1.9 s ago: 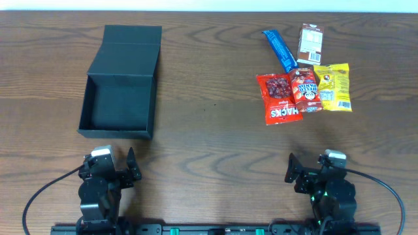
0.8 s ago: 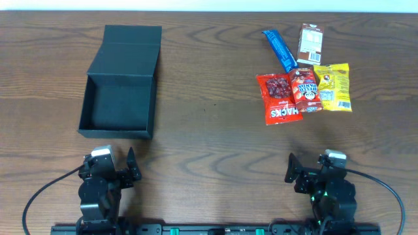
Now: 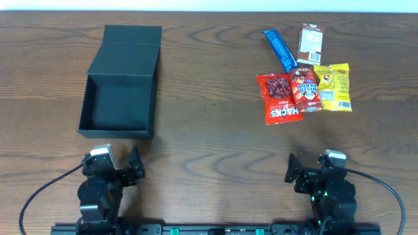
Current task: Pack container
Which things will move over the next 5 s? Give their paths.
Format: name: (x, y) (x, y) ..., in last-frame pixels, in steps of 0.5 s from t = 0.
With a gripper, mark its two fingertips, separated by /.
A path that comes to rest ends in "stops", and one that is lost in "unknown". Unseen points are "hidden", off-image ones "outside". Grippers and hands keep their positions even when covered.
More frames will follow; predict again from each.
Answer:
dark box with hinged lid: (121, 82) (121, 82) (121, 82) (121, 82) (121, 82) (140, 72) (179, 72) (199, 73) (202, 73) stops
robot's left gripper: (105, 152)/(136, 147) (119, 125)/(143, 129) (123, 99)/(148, 98) (145, 95)/(162, 97) (149, 105)/(161, 106) (170, 94)/(170, 94) (208, 89)/(208, 89) (231, 100)/(232, 100) (220, 79)/(250, 79) (147, 75)/(157, 75) (151, 90)/(168, 91)

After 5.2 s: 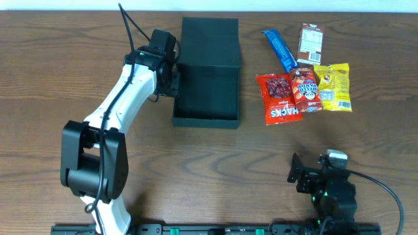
robot's left gripper: (158, 88)/(176, 90) (158, 73)/(184, 77) (138, 28)/(170, 30) (136, 36)/(167, 38) (136, 38)/(167, 40) (144, 43)/(174, 47) (149, 57)/(177, 62) (150, 59)/(178, 64) stops
robot's right gripper: (295, 154)/(328, 158) (295, 154)/(328, 158) (295, 154)/(328, 158) (289, 145)/(317, 150) (289, 126)/(308, 132) (288, 53)/(320, 53) (281, 27)/(309, 17) (267, 48)/(292, 38) (271, 54)/(290, 46) (273, 54)/(289, 47) (274, 53)/(287, 49)

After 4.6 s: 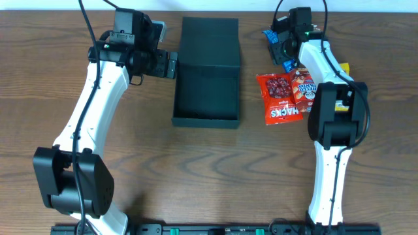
blue snack bar: (280, 50) (276, 47) (271, 43) (267, 40) (235, 75) (205, 111) (199, 107) (199, 100) (200, 99) (201, 105) (201, 110)
robot's left gripper: (149, 61)/(178, 66) (149, 61)/(178, 66) (149, 61)/(178, 66) (134, 62)/(163, 64) (90, 76)/(119, 70) stops
robot's right gripper: (273, 54)/(288, 48) (274, 53)/(286, 49) (275, 52)/(285, 49) (259, 42)/(270, 37) (204, 86)/(210, 75) (203, 118)/(207, 108) (198, 115)/(202, 104) (195, 104)/(200, 93) (199, 103)/(205, 93) (197, 112)/(202, 102) (197, 123)/(203, 110)

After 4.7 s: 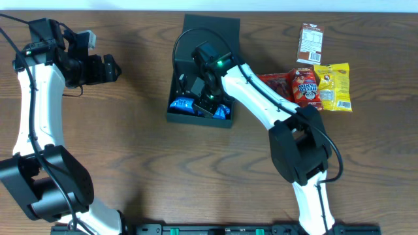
dark box with hinged lid: (205, 71) (206, 74) (206, 76) (206, 78) (205, 78) (204, 78) (204, 78) (208, 79) stops
blue snack bar: (200, 108) (201, 112) (202, 116) (203, 119) (203, 119) (203, 119) (205, 119) (209, 119) stops
robot's left gripper: (92, 76)/(120, 72) (92, 76)/(120, 72) (113, 76)/(126, 75) (158, 104)/(158, 104) (165, 111)/(166, 111) (169, 112)/(169, 112) (162, 109)/(172, 109) (154, 108)/(178, 107) (149, 75)/(172, 69) (128, 75)/(149, 64) (129, 75)/(150, 65)
robot's right gripper: (197, 115)/(202, 106) (194, 125)/(203, 106) (210, 80)/(211, 79) (252, 82)/(252, 82) (234, 83)/(234, 83) (236, 85)/(236, 85) (278, 41)/(309, 34) (297, 39)/(326, 38) (278, 70)/(278, 70) (257, 87)/(273, 83) (263, 90)/(286, 85)

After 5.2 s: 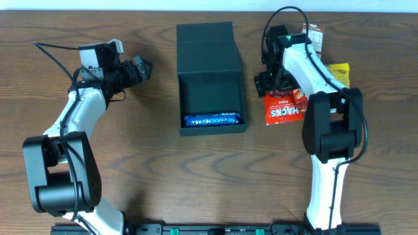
red Hacks candy bag: (281, 99) (261, 92) (242, 84) (221, 81) (204, 93) (201, 102) stops
robot's left gripper: (130, 75)/(151, 65) (133, 77)/(154, 68) (133, 80)/(155, 71) (130, 81)/(153, 74) (123, 81)/(146, 74) (123, 81)/(146, 74) (123, 81)/(146, 74) (123, 81)/(146, 74) (123, 82)/(146, 74) (124, 84)/(147, 77) (127, 87)/(150, 79)
robot's right gripper: (263, 96)/(286, 91) (272, 92)/(277, 91) (257, 59)/(260, 58) (214, 76)/(218, 76) (195, 90)/(198, 90) (195, 94)/(198, 93) (197, 92)/(200, 91) (198, 101)/(198, 101) (197, 107)/(197, 107) (210, 88)/(210, 88) (221, 101)/(221, 101)

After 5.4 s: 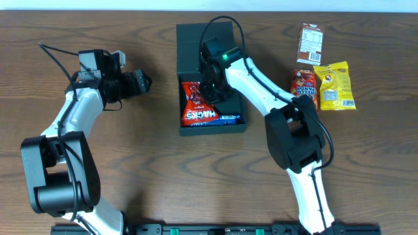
robot's left gripper: (127, 89)/(150, 81) (137, 88)/(151, 84) (171, 90)/(172, 90) (174, 95)/(175, 95) (177, 96)/(178, 96) (177, 96)/(178, 96) (177, 96)/(178, 96) (178, 96)/(178, 96) (178, 96)/(178, 96) (180, 97)/(181, 97) (163, 95)/(180, 92)
robot's right gripper: (211, 101)/(211, 101) (206, 102)/(206, 102) (226, 98)/(226, 98) (223, 95)/(223, 95) (217, 96)/(217, 96) (211, 98)/(211, 98) (207, 100)/(207, 100) (197, 102)/(197, 102) (195, 102)/(195, 102) (284, 43)/(286, 42) (340, 74)/(367, 76)

